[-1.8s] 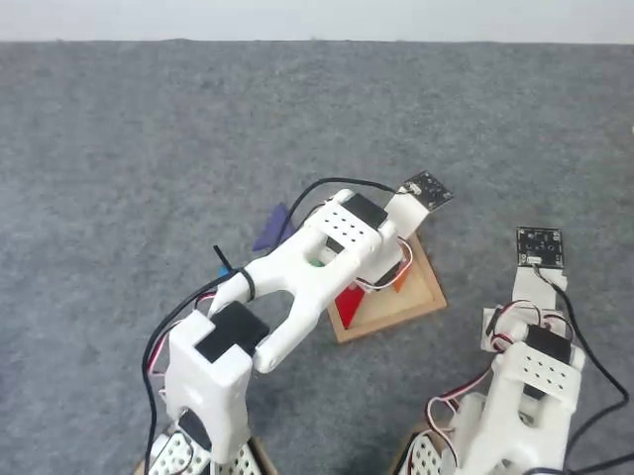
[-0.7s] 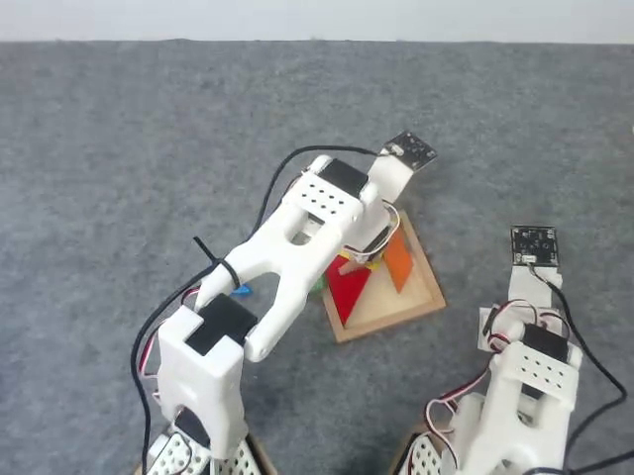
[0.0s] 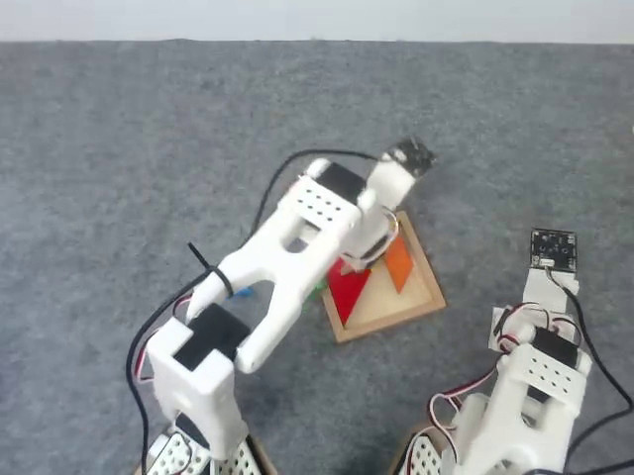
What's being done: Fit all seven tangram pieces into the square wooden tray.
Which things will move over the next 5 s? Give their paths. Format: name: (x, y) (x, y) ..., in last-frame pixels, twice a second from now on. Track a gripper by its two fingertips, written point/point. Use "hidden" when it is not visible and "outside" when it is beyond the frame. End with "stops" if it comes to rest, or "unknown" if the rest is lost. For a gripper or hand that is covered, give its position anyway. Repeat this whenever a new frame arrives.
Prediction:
small tan triangle: (356, 262) (354, 258) (354, 253) (355, 251) (363, 257) (375, 269) (381, 277) hidden hidden (384, 282) (385, 279)
left gripper: (345, 249)/(362, 262) (343, 245)/(359, 258) (334, 237)/(351, 248) (327, 233)/(344, 244) (336, 242)/(352, 254) (349, 256)/(364, 269) (361, 271)/(376, 285) (376, 287)/(389, 301) (375, 280)/(388, 294) (370, 268)/(384, 281) (364, 258)/(379, 271)

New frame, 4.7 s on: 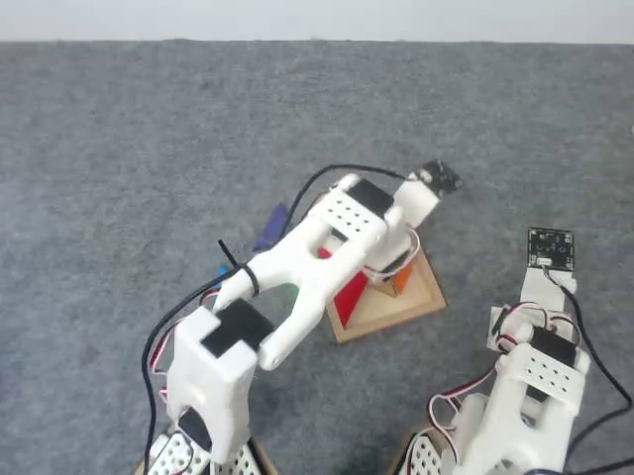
small tan triangle: (384, 282) (385, 277) (386, 271) (386, 268) (386, 268) (386, 268) (386, 268) (386, 268) (386, 268) hidden (386, 268)
green square: (307, 277) (307, 277) (307, 277) (307, 277) (307, 277) (307, 277) (316, 280) (335, 284) (363, 300) (367, 298) (373, 296)
left gripper: (369, 263)/(382, 276) (362, 255)/(376, 268) (355, 246)/(370, 259) (305, 247)/(322, 258) (242, 258)/(260, 269) (261, 268)/(280, 279) (292, 274)/(311, 287) (323, 274)/(343, 290) (352, 288)/(373, 306) (355, 277)/(379, 294) (342, 264)/(364, 281)

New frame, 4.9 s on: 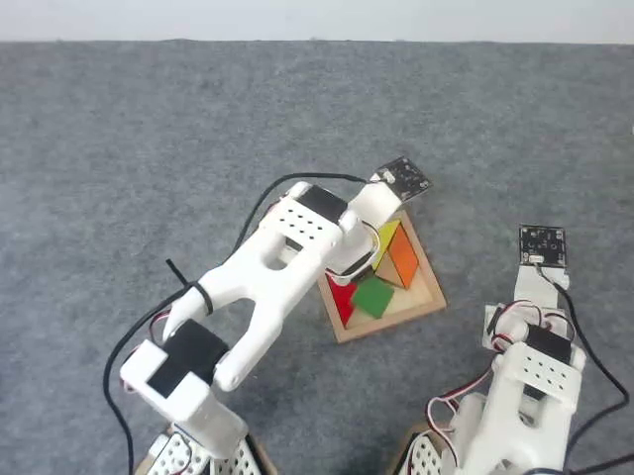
small blue triangle: hidden hidden hidden (232, 284) (232, 284) (232, 285) (233, 285) (232, 289) (226, 296) (221, 304) (219, 309)
left gripper: (342, 263)/(364, 280) (343, 267)/(364, 283) (344, 270)/(365, 286) (349, 271)/(370, 286) (302, 249)/(327, 262) (255, 246)/(281, 257) (231, 265)/(258, 274) (214, 280)/(242, 289) (209, 291)/(238, 300) (204, 302)/(233, 310) (202, 305)/(231, 314)

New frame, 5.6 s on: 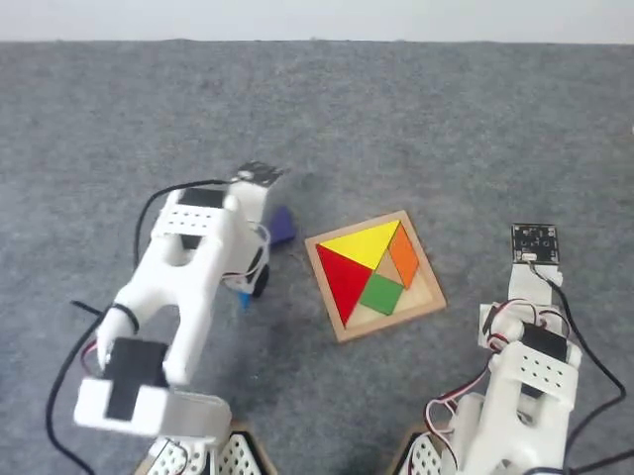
small blue triangle: (243, 295) hidden hidden hidden (364, 316) (364, 316) (364, 316) (364, 315) stops
left gripper: (231, 287)/(257, 296) (337, 295)/(359, 312) (346, 303)/(365, 322) (352, 307)/(370, 327) (350, 296)/(368, 315) (346, 287)/(366, 306) (343, 286)/(363, 304) (342, 290)/(360, 308) (341, 299)/(359, 317) (332, 286)/(351, 303) (296, 234)/(319, 248)
right gripper: (512, 322)/(526, 325) (530, 327)/(544, 330) stops

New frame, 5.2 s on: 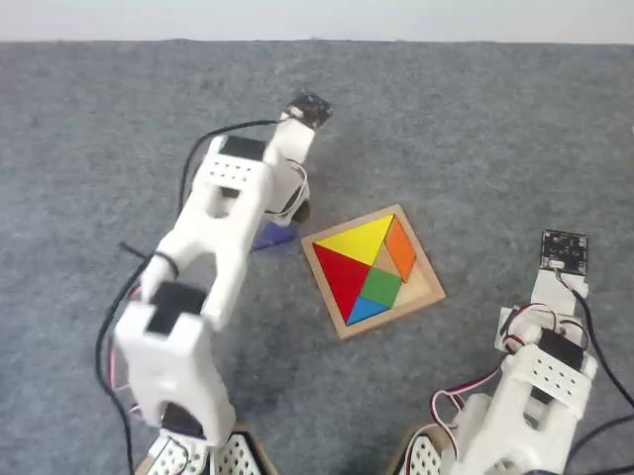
purple triangle: (276, 230) (275, 232) (272, 235) hidden (258, 234) (242, 231) (231, 233) (227, 231) (222, 232) (217, 232) (212, 231)
left gripper: (275, 207)/(301, 219) (267, 223)/(298, 236) (261, 233)/(290, 246) (257, 239)/(285, 253) (251, 229)/(278, 243) (236, 221)/(258, 233) (215, 226)/(236, 242) (207, 229)/(230, 249) (207, 224)/(230, 244) stops

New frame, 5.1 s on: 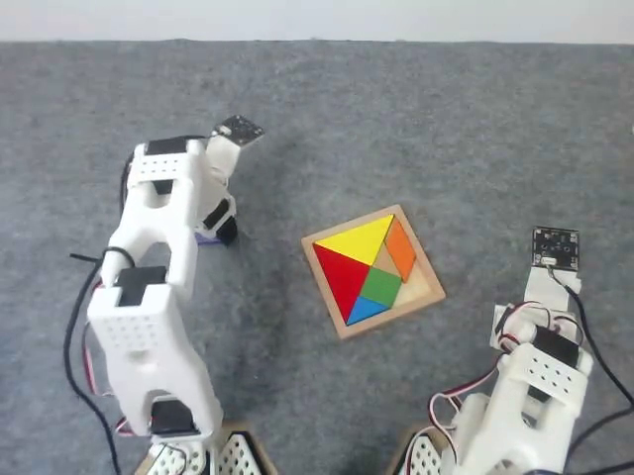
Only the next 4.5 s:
purple triangle: (211, 231) (210, 229) (209, 229) (210, 232) (225, 232) (251, 232) (260, 236) (260, 238) (232, 251) (186, 271)
left gripper: (203, 224)/(227, 242) (202, 224)/(228, 248) (201, 225)/(232, 253) (200, 225)/(234, 254) (209, 228)/(235, 251) (220, 228)/(239, 244) (239, 229)/(265, 246) (250, 232)/(280, 251) (223, 232)/(251, 248) (178, 232)/(203, 242)

